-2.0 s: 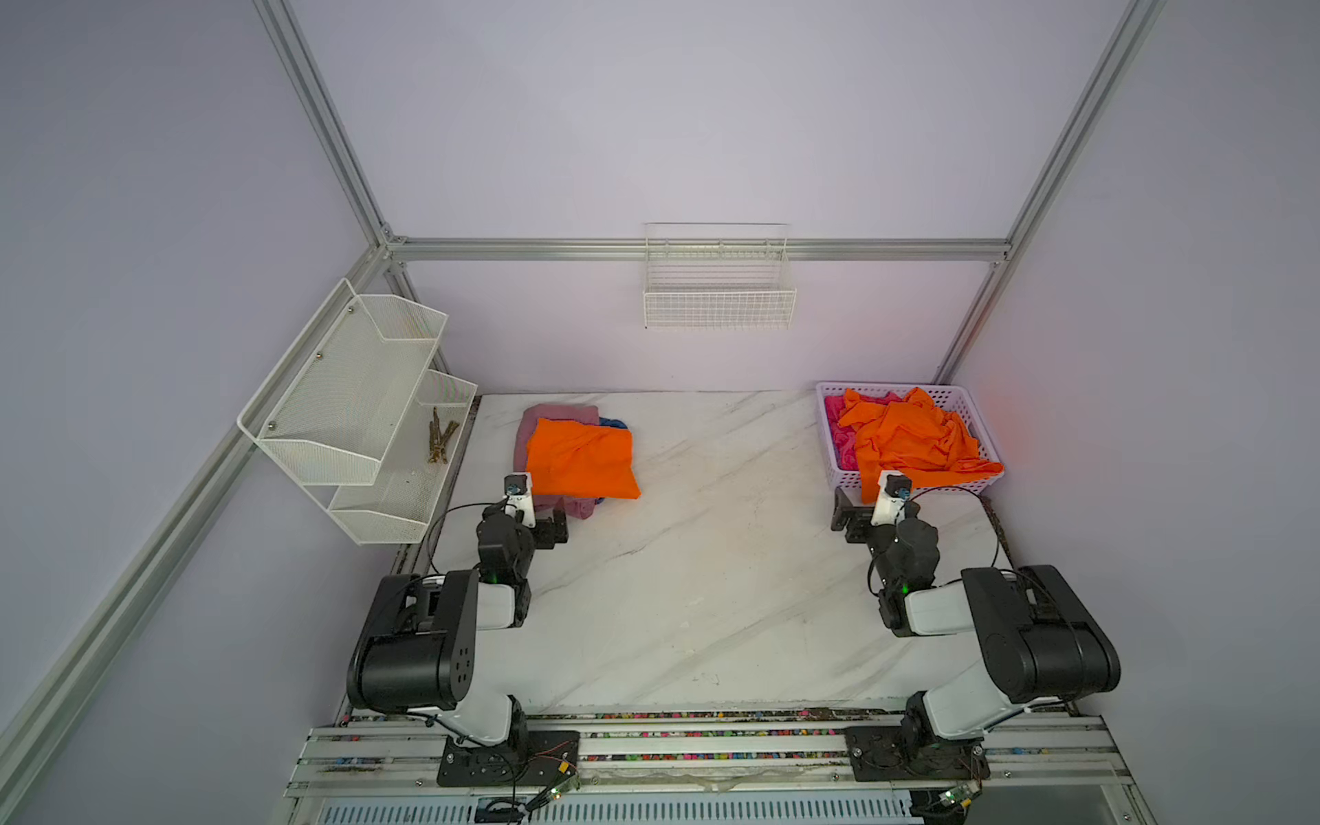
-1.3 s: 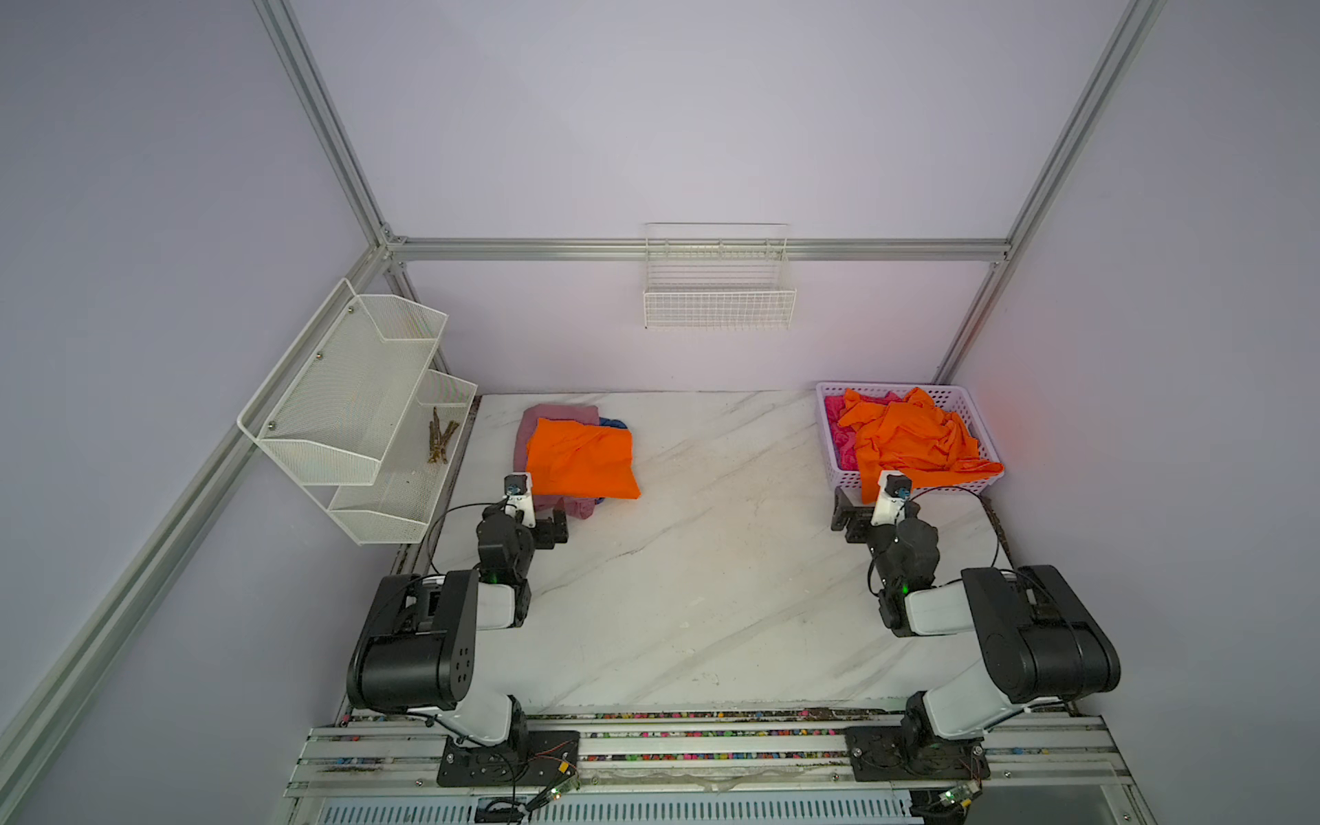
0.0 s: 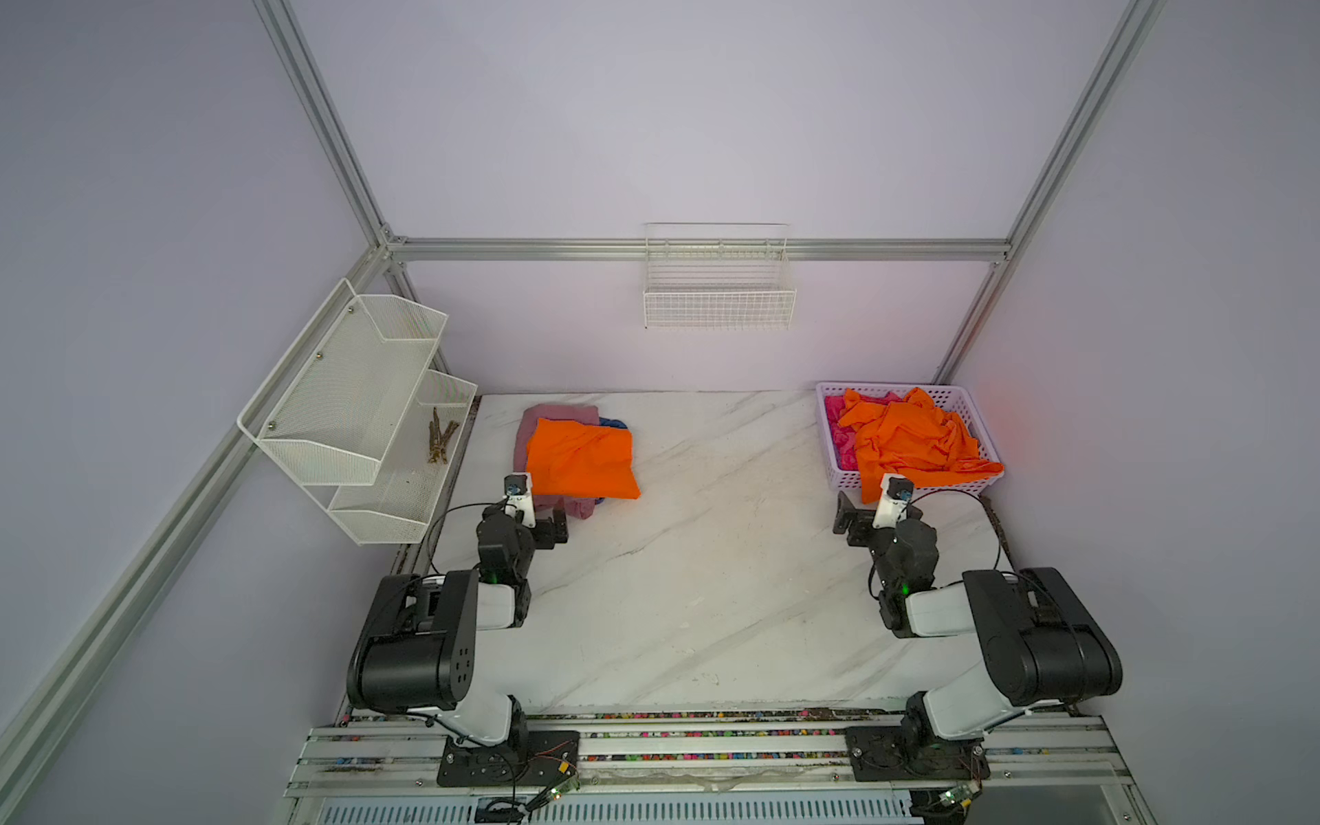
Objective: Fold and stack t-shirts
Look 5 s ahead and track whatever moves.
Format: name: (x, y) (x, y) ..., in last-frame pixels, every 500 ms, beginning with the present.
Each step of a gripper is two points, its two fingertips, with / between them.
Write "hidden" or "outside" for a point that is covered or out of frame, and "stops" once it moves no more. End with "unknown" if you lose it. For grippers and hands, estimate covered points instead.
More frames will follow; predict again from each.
orange t-shirt: (912, 441) (912, 441) (912, 441) (912, 441) (877, 462) (833, 488) (790, 514) (734, 584) (730, 604) stops
robot's right gripper: (841, 494)/(889, 496) (872, 439)/(923, 447) (888, 450)/(929, 462) (901, 463)/(922, 471) (923, 439)/(925, 439) (868, 418)/(869, 418) (777, 475)/(777, 474) (751, 496)/(756, 484) (790, 478)/(837, 469) (807, 447)/(855, 452) (802, 433)/(848, 442)

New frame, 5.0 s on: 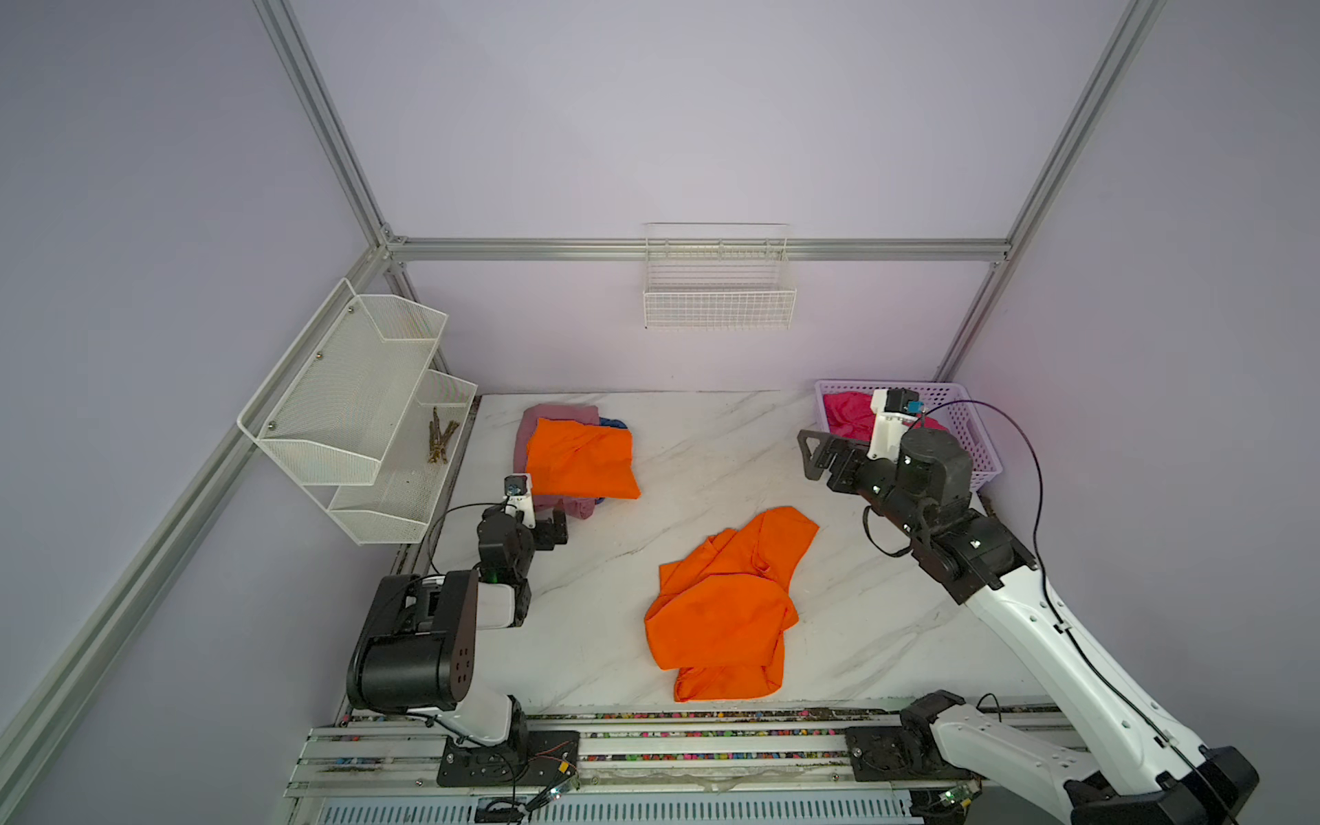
robot's left gripper: (512, 501)/(560, 503) (511, 444)/(557, 439) (528, 403)/(588, 401) (537, 386)/(597, 379) (652, 441)/(653, 441) (668, 530)/(668, 530) (665, 553)/(666, 553) (651, 508)/(651, 508) (614, 524)/(618, 524) (637, 515)/(638, 515) (647, 544)/(648, 544)
robot's right gripper: (802, 433)/(848, 442) (850, 436)/(903, 447) (877, 448)/(939, 461) (812, 469)/(865, 470) (785, 534)/(828, 532) (754, 526)/(792, 523) (758, 533)/(795, 531) (775, 513)/(816, 514) stops

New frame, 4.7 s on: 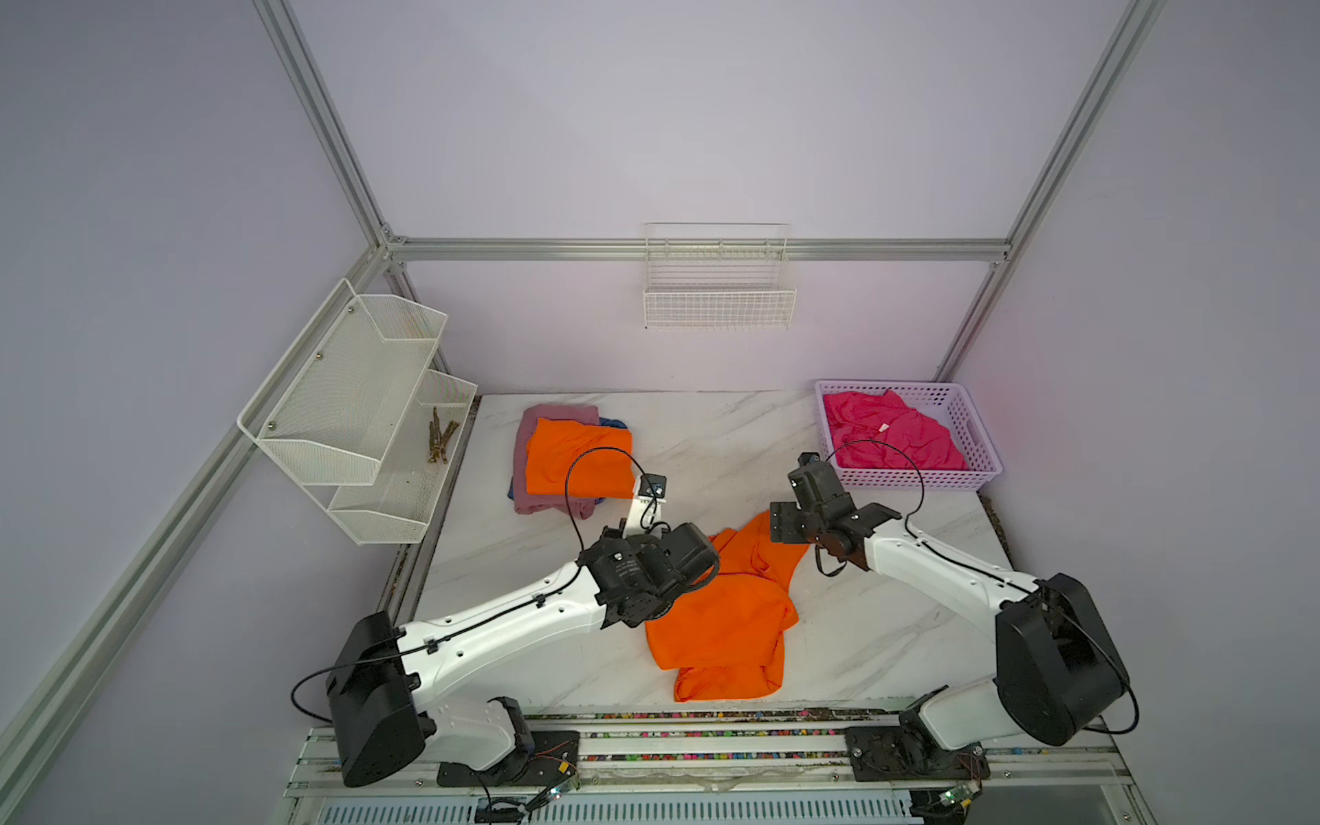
orange t-shirt: (730, 604) (730, 604) (730, 604) (730, 605) (728, 609) (736, 603) (768, 566) stops
robot's left gripper: (626, 522)/(626, 522) (654, 539)/(654, 539) (623, 541)/(647, 547) (635, 563)/(660, 570) (649, 587)/(669, 595) (661, 587)/(661, 588) (622, 505)/(622, 505) (672, 538)/(676, 540) (734, 544)/(734, 544) (735, 557)/(735, 557) (736, 559)/(736, 559)
robot's right gripper: (773, 517)/(813, 517) (772, 519)/(808, 518) (769, 524)/(803, 522) (761, 531)/(793, 528) (760, 534)/(775, 532) (776, 530)/(777, 530) (806, 478)/(808, 478) (785, 530)/(822, 529) (797, 476)/(797, 476) (819, 461)/(820, 462) (861, 444)/(862, 445)

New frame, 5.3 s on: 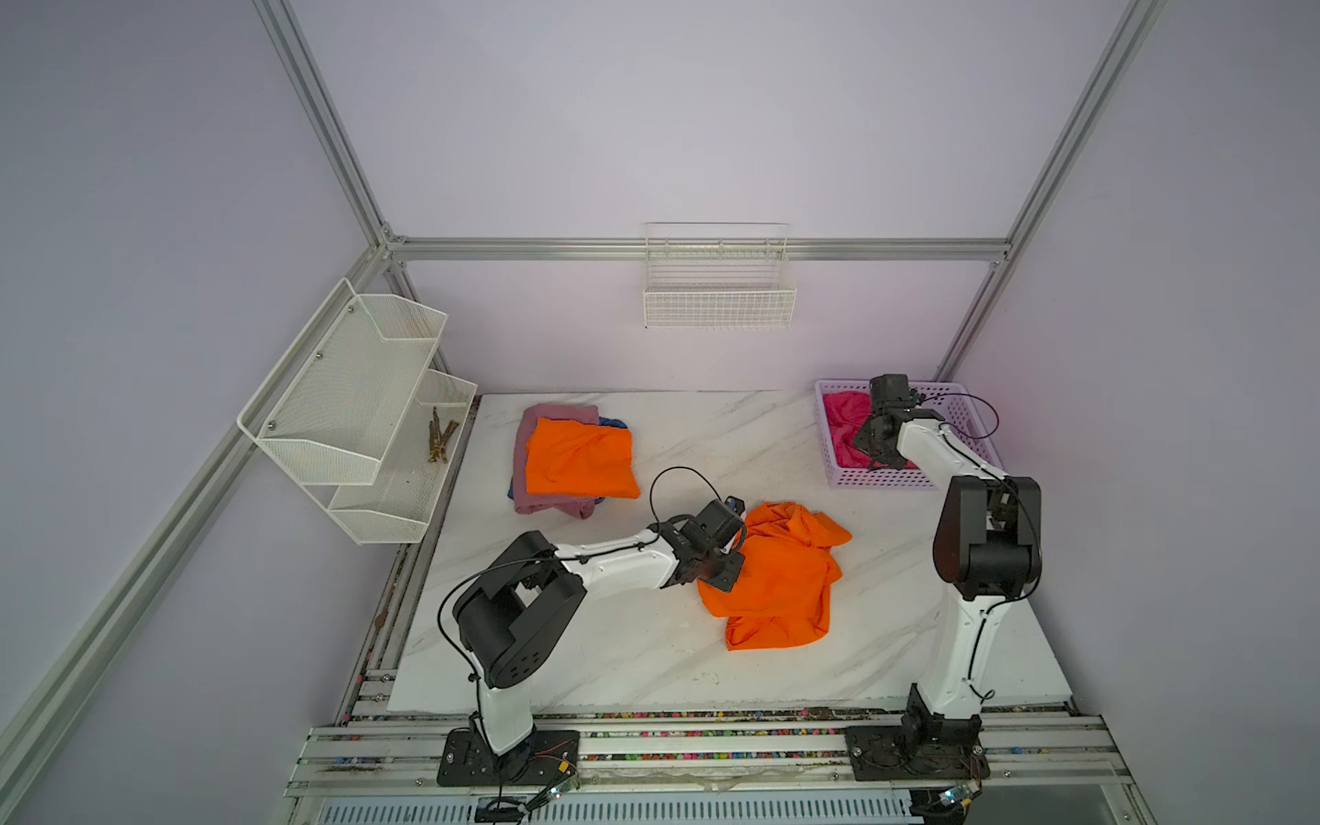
orange t-shirt: (773, 571) (775, 567) (775, 567) (775, 567) (775, 567) (775, 567) (775, 567) (775, 567) (776, 566) (780, 559) (791, 548)
robot's left gripper: (727, 566)/(727, 566) (723, 565)/(723, 565) (719, 565)/(719, 565) (716, 567)/(716, 568) (714, 568)/(714, 568) (707, 572)/(708, 572) (703, 576)/(704, 576) (705, 577)/(706, 577) (691, 572)/(691, 572) (630, 544)/(631, 544) (748, 534)/(748, 534)
robot's right gripper: (878, 449)/(879, 449) (874, 459)/(874, 459) (875, 457)/(876, 458) (869, 449)/(870, 449) (851, 446)/(871, 460) (850, 407)/(874, 423) (813, 503)/(841, 513) (803, 525)/(830, 534) (814, 533)/(815, 533) (837, 497)/(838, 498) (841, 467)/(841, 468)

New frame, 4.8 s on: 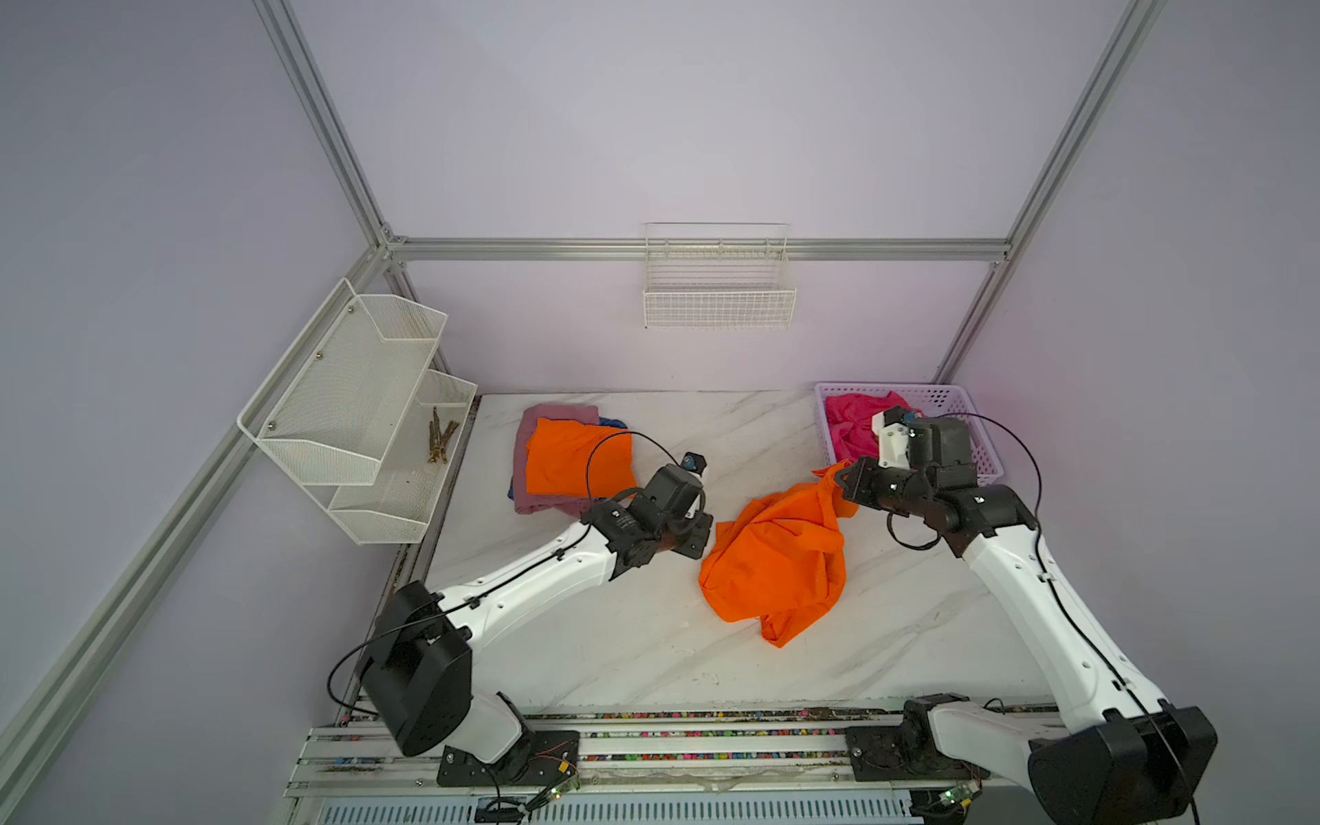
orange t-shirt: (782, 555) (805, 539) (820, 525) (829, 514) (837, 503) (837, 503) (832, 507) (818, 509) (777, 504) (763, 528) (759, 539)
robot's left gripper: (698, 524)/(698, 524) (774, 561)/(774, 561) (728, 578)/(728, 578) (720, 543)/(720, 543) (815, 583)/(815, 583) (804, 601)/(804, 601) (787, 608)/(790, 611) (731, 600)/(731, 600) (641, 554)/(641, 554) (598, 546)/(598, 546) (611, 499)/(614, 500)
robot's right gripper: (835, 476)/(836, 477) (851, 471)/(852, 471) (884, 404)/(884, 404) (878, 390)/(879, 390) (874, 394)/(875, 395) (877, 395)/(878, 396) (877, 395)/(878, 395) (872, 405)/(873, 405) (869, 444)/(872, 444) (859, 462)/(870, 464) (844, 465)/(868, 466)

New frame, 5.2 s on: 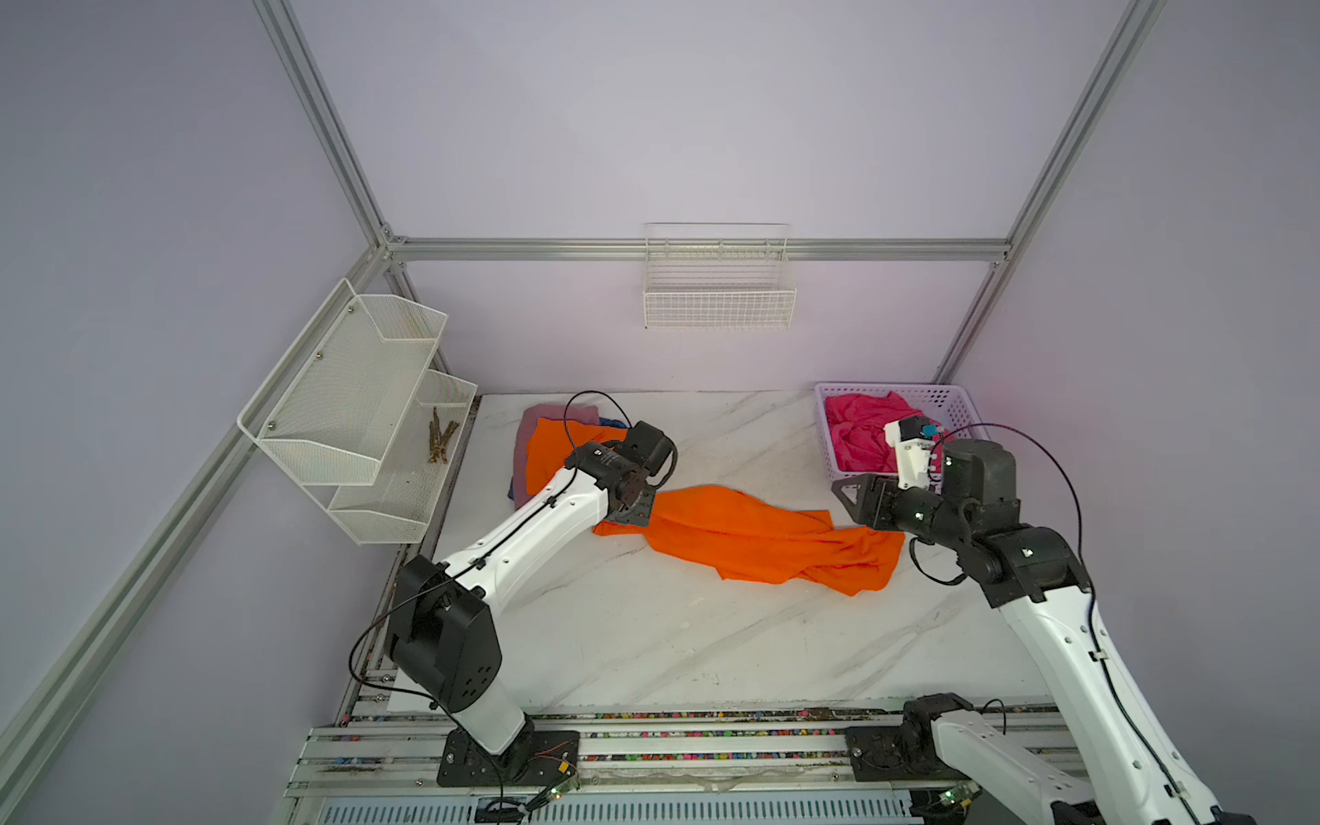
robot's left gripper: (621, 507)/(622, 507) (705, 566)/(705, 566) (713, 580)/(718, 583) (715, 574)/(732, 583) (720, 562)/(735, 568) (714, 575)/(730, 581) (717, 573)/(733, 579) (725, 568)/(741, 574) (737, 570)/(737, 570) (733, 541)/(733, 541) (717, 466)/(718, 467)
robot's right gripper: (832, 486)/(855, 488) (840, 514)/(866, 518) (842, 511)/(870, 516) (844, 511)/(871, 515) (847, 512)/(874, 516) (844, 513)/(872, 517) (845, 513)/(873, 517) (846, 515)/(874, 519) (845, 516)/(873, 520) (840, 532)/(867, 537) (832, 530)/(858, 536)

